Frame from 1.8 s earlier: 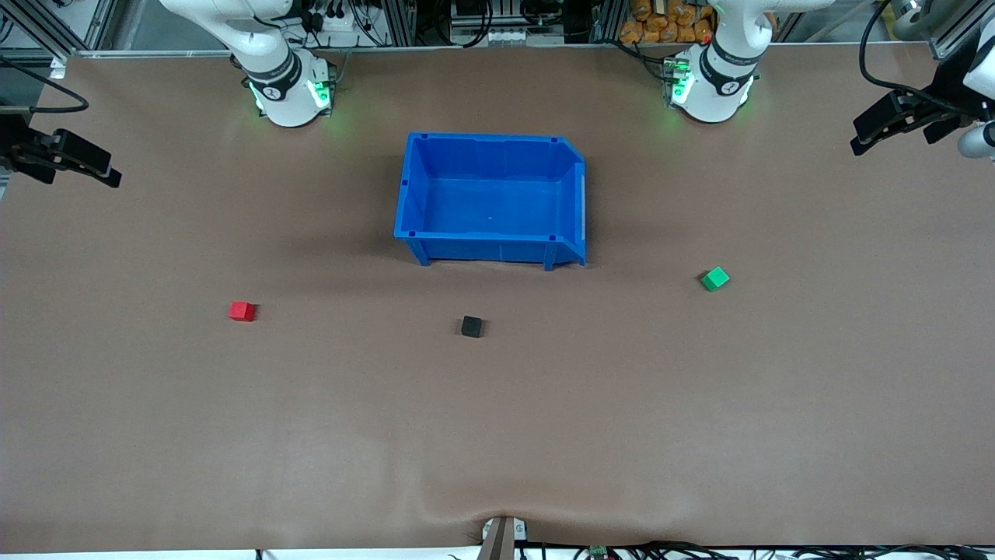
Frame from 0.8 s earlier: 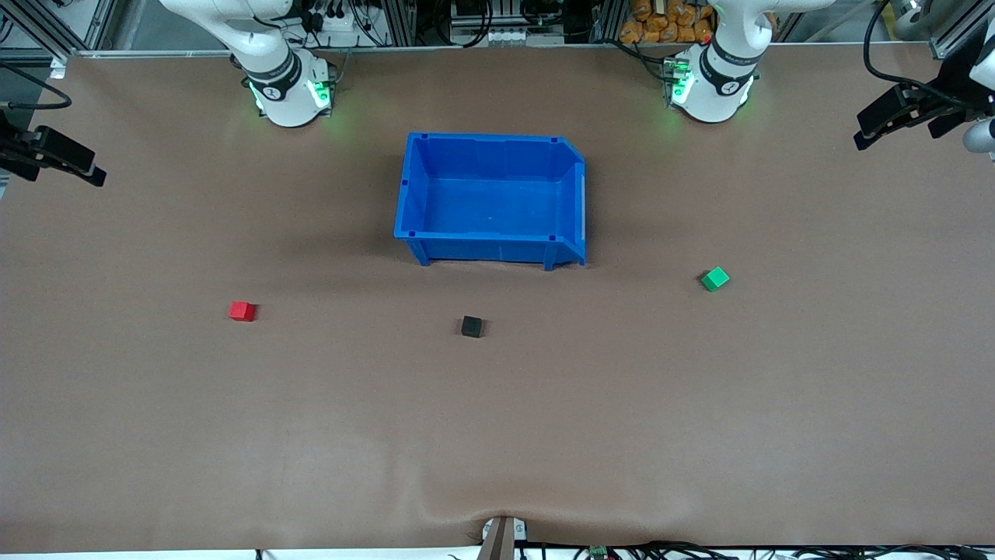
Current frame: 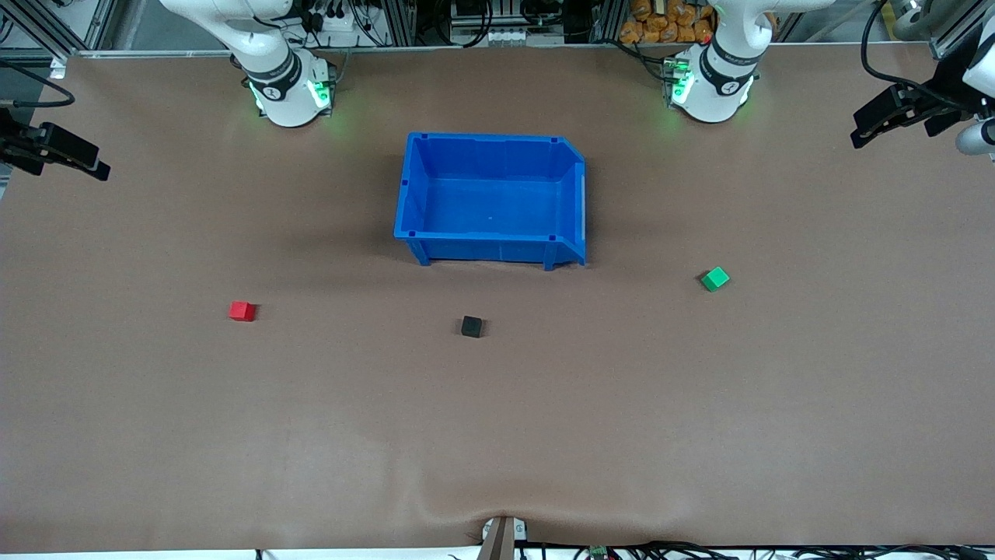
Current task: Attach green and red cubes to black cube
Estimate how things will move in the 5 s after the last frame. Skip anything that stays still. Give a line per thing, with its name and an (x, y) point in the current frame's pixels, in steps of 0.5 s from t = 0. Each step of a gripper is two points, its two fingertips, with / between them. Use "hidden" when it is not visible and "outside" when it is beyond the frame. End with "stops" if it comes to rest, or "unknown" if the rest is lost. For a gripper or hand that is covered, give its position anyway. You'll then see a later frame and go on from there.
robot's left gripper: (861, 146)/(931, 134) (855, 149)/(924, 137) (851, 151)/(920, 139) (849, 152)/(918, 140) (848, 153)/(917, 142) (839, 176)/(906, 165) (830, 201)/(894, 191) (823, 220)/(885, 210) (806, 258)/(863, 246) (784, 279)/(835, 260) (767, 289)/(811, 269)
robot's right gripper: (45, 170)/(106, 175) (50, 169)/(111, 173) (56, 171)/(117, 175) (71, 177)/(133, 179) (74, 178)/(136, 180) (68, 178)/(130, 181) (68, 178)/(130, 181) (67, 178)/(129, 181) (68, 178)/(131, 180) (72, 180)/(134, 183) (82, 183)/(143, 185)

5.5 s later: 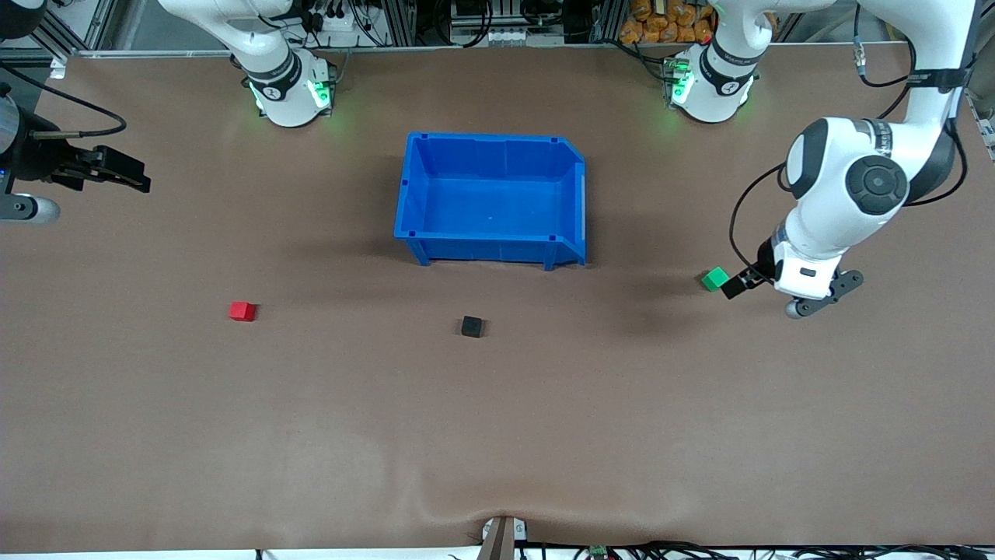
green cube: (715, 278) (715, 278) (715, 278) (715, 278) (715, 280) (714, 281) (712, 282) (700, 296) (675, 322) (647, 337) (619, 341)
red cube: (242, 311) (242, 311) (242, 311) (242, 311) (242, 311) (242, 311) (242, 311) (242, 311) (242, 312) (236, 319) (240, 331)
robot's left gripper: (732, 295)/(769, 273) (712, 292)/(743, 266) (710, 296)/(738, 269) (709, 297)/(733, 274) (715, 299)/(735, 279) (715, 297)/(731, 281) (716, 294)/(728, 283) (712, 308)/(721, 295) (684, 336)/(691, 321) (661, 351)/(666, 334) (630, 355)/(633, 338)
robot's right gripper: (86, 185)/(147, 186) (94, 189)/(155, 190) (113, 208)/(172, 208) (167, 310)/(218, 311) (208, 317)/(253, 316) (206, 306)/(246, 305) (215, 308)/(252, 310) (222, 307)/(259, 309) (226, 307)/(259, 307) (233, 313)/(249, 311) (225, 334)/(241, 325)

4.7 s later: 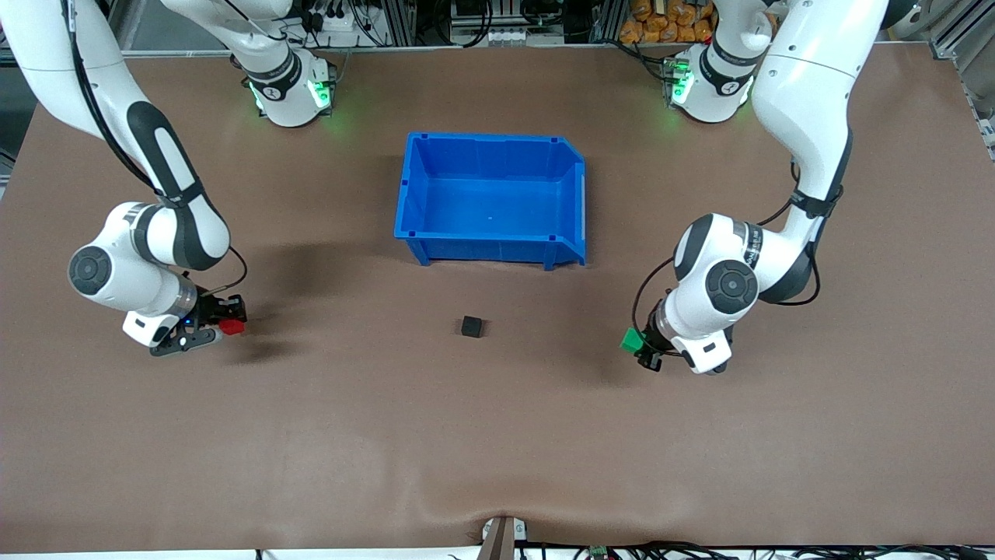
green cube: (633, 341) (605, 342) (580, 342) (558, 335) (535, 333) (508, 332) (500, 329) stops
red cube: (232, 324) (247, 339) (302, 342) (309, 346) (320, 348) hidden hidden hidden hidden hidden hidden
robot's left gripper: (644, 353)/(648, 336) (616, 353)/(619, 336) (591, 353)/(592, 335) (572, 347)/(573, 329) (548, 343)/(548, 325) (519, 340)/(518, 323) (511, 333)/(510, 317) stops
robot's right gripper: (226, 322)/(242, 318) (221, 344)/(236, 332) (294, 348)/(305, 332) (298, 352)/(307, 335) (315, 358)/(323, 341) (346, 365)/(351, 347) (365, 355)/(369, 338) (363, 356)/(367, 338) (360, 350)/(364, 332) (362, 346)/(366, 329) (391, 342)/(396, 325)

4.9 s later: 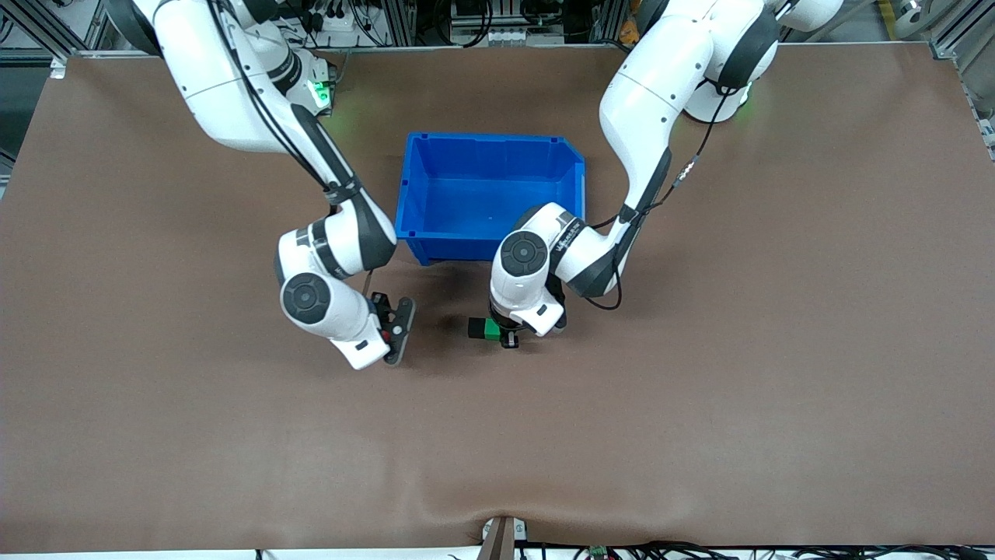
robot's left gripper: (507, 335)/(505, 319) (507, 338)/(505, 315) (536, 355)/(531, 311) (605, 343)/(615, 293) (702, 307)/(722, 255) (746, 266)/(780, 219) (781, 242)/(825, 201) (801, 237)/(849, 202) (810, 237)/(860, 204) (830, 222)/(887, 197) (825, 169)/(884, 157)
robot's right gripper: (383, 342)/(388, 325) (408, 339)/(411, 321) (425, 337)/(428, 321) (443, 336)/(445, 320) (448, 335)/(451, 319) (454, 335)/(457, 319) (453, 349)/(459, 312) (373, 386)/(389, 346) (241, 397)/(268, 353) (147, 338)/(189, 304) (81, 272)/(136, 252)

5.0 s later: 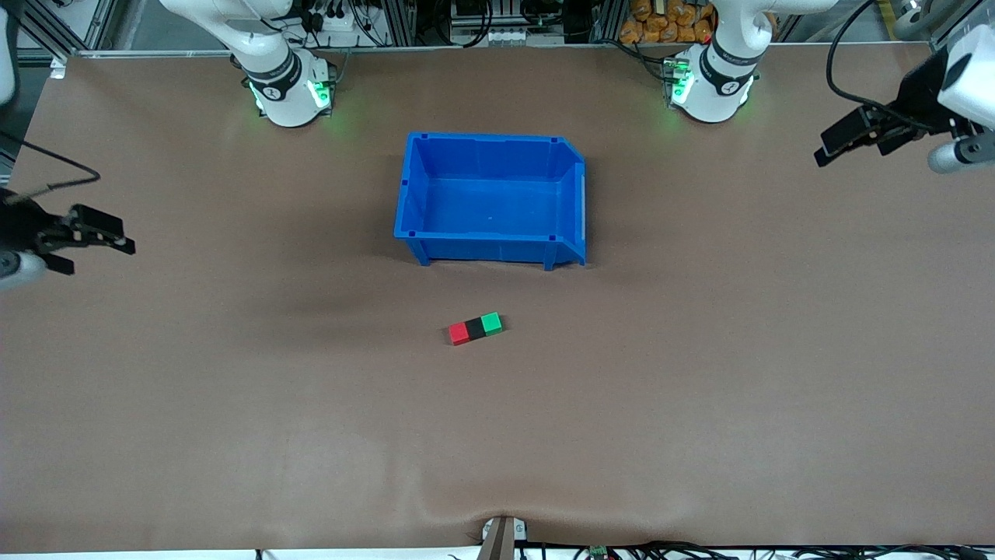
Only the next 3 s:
robot's left gripper: (825, 167)/(884, 154) (821, 152)/(885, 141) (832, 148)/(898, 137) (836, 157)/(904, 146) (846, 168)/(914, 156) (843, 168)/(909, 158) (835, 166)/(901, 155)
robot's right gripper: (78, 269)/(133, 250) (69, 206)/(132, 197) (61, 180)/(122, 179) (42, 190)/(106, 191) stops

